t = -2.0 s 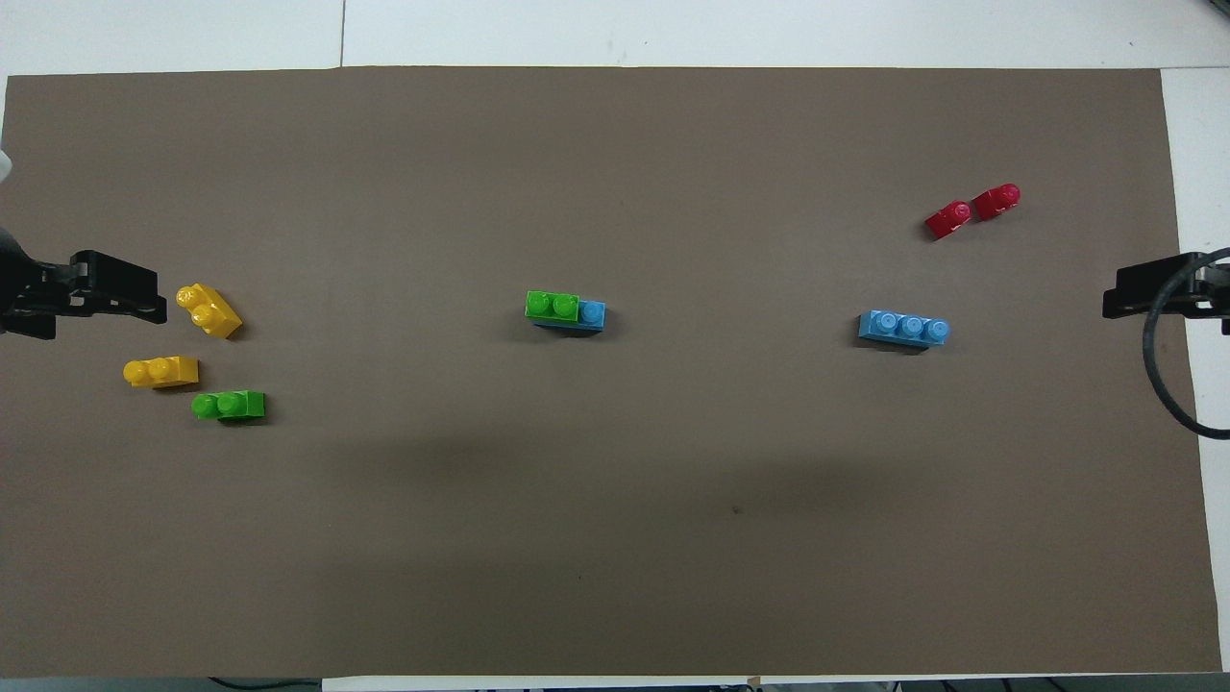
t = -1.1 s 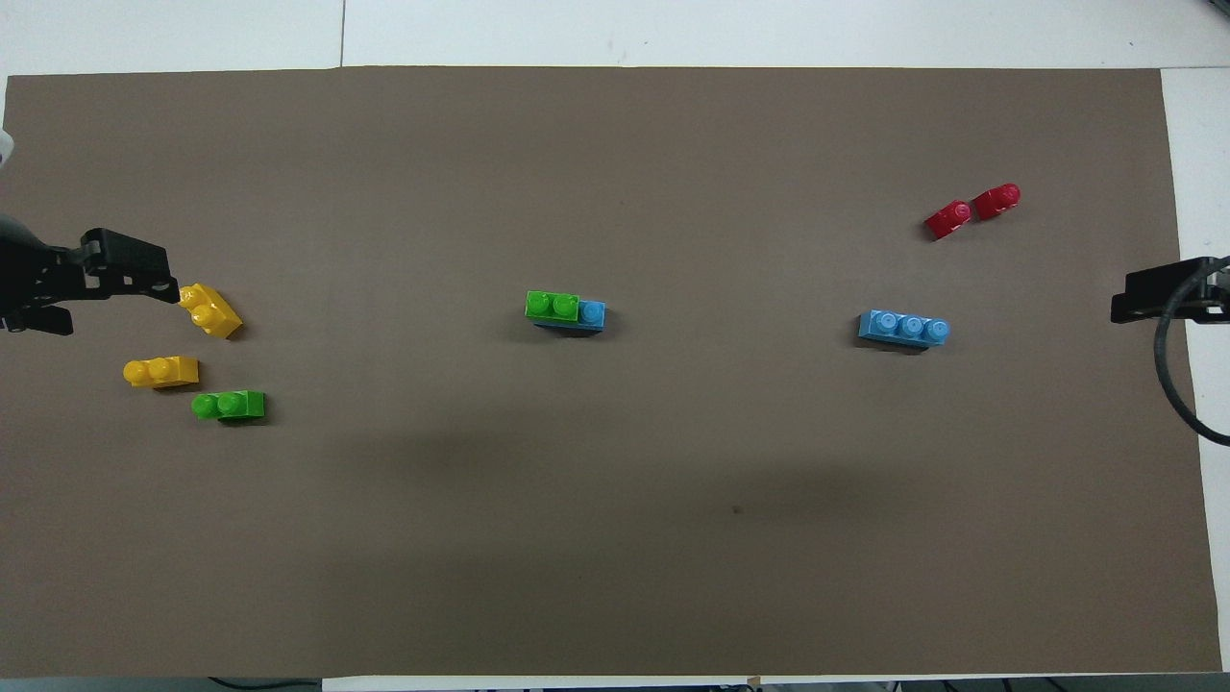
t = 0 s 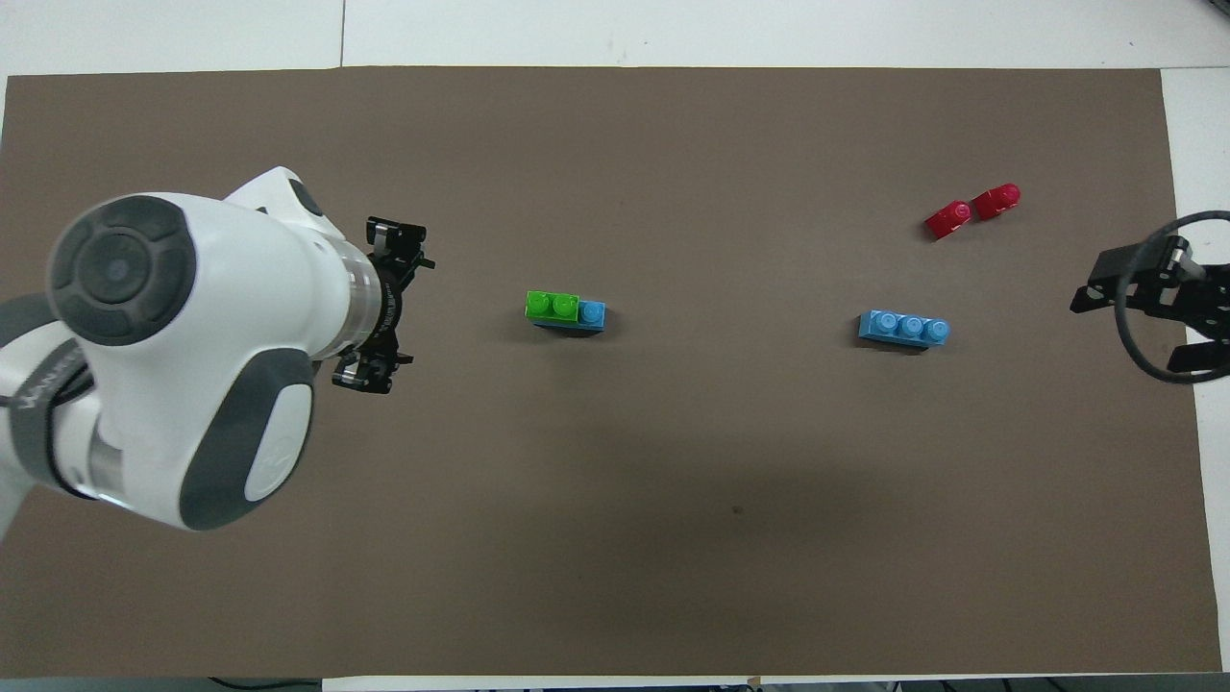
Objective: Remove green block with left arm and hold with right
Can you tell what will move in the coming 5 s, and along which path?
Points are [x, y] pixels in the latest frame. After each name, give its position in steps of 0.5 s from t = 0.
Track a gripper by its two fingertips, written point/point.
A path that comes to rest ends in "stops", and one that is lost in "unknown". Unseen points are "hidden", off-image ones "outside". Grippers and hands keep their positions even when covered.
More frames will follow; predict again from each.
robot's left gripper: [449, 265]/[435, 349] [481, 240]/[476, 320] [519, 248]/[520, 321] [532, 258]/[534, 330] stops
robot's right gripper: [1112, 360]/[1036, 290] [880, 349]/[855, 263] [746, 334]/[748, 256] [686, 381]/[686, 308] [663, 377]/[668, 306] [637, 360]/[642, 290] [617, 339]/[624, 270] [598, 330]/[606, 262] [593, 329]/[600, 262] [589, 328]/[597, 262] [576, 328]/[581, 274]

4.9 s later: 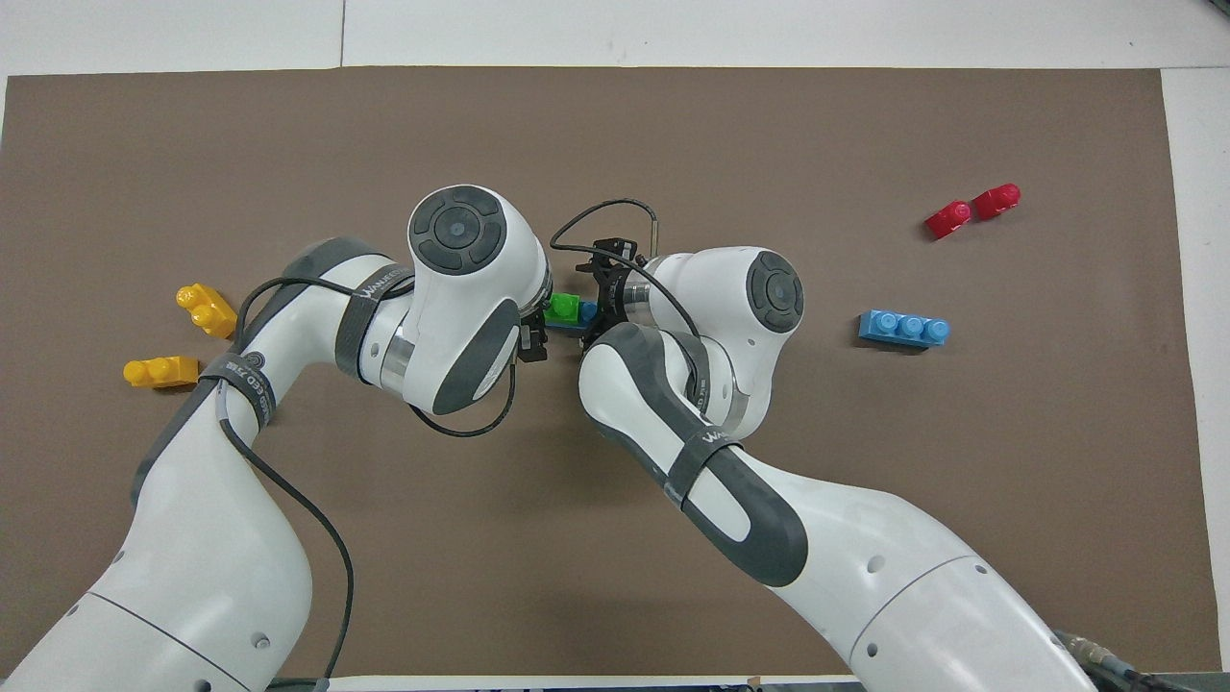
green block: [552, 306] [553, 299] [557, 293] [557, 292] [548, 285] [537, 277] [488, 282] [372, 301] [291, 321] [289, 332] [301, 333]
blue block: [567, 315] [567, 306] [570, 299] [571, 298] [570, 298] [569, 298] [572, 295] [652, 266] [793, 239] [861, 237] [856, 234]
robot's left gripper: [530, 267]/[538, 335] [530, 266]/[539, 334] [531, 265]/[540, 333] [536, 261]/[546, 329] [545, 277]/[549, 308] [539, 275]/[542, 302] [479, 268]/[482, 298] [349, 278]/[337, 304] [283, 302]/[264, 324] [288, 307]/[268, 325] [310, 312]/[290, 329]
robot's right gripper: [577, 331]/[583, 271] [577, 321]/[581, 281] [581, 309]/[584, 285] [581, 309]/[584, 285] [581, 310]/[583, 286] [577, 308]/[580, 284] [580, 309]/[583, 285] [661, 275]/[659, 250] [856, 246]/[848, 219] [870, 248]/[862, 222] [863, 247]/[858, 222]

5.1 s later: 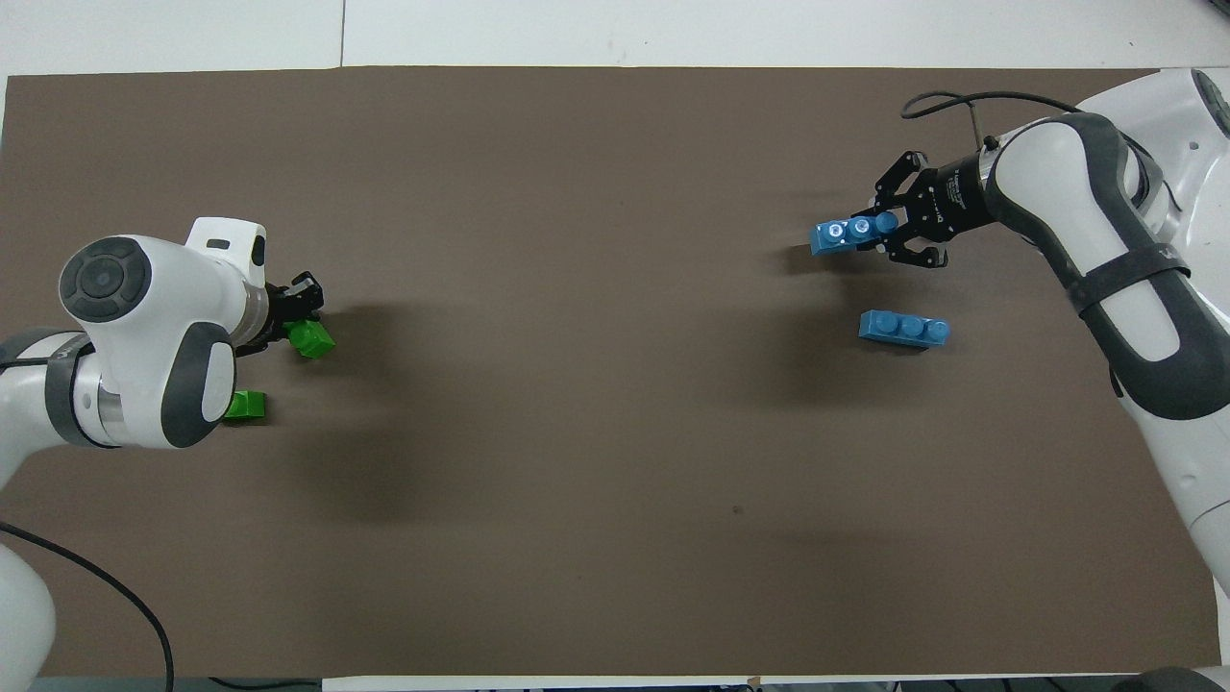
blue block: [853, 233] [844, 240] [829, 246] stops
robot's left gripper: [310, 313]/[290, 328] [322, 299]/[269, 336] [285, 265]/[217, 301] [210, 285]/[118, 311] [190, 342]/[88, 353] [188, 349]/[86, 359] [189, 338]/[96, 354] [183, 332]/[85, 344] stops
robot's right gripper: [861, 245]/[856, 220] [852, 252]/[848, 228] [836, 257]/[832, 234] [839, 270]/[829, 204] [924, 262]/[901, 184] [1047, 275]/[978, 217] [1185, 316]/[1076, 302] [1201, 331]/[1079, 327] [1220, 353]/[1100, 343] [1211, 361]/[1093, 343] [1207, 363]/[1090, 345]

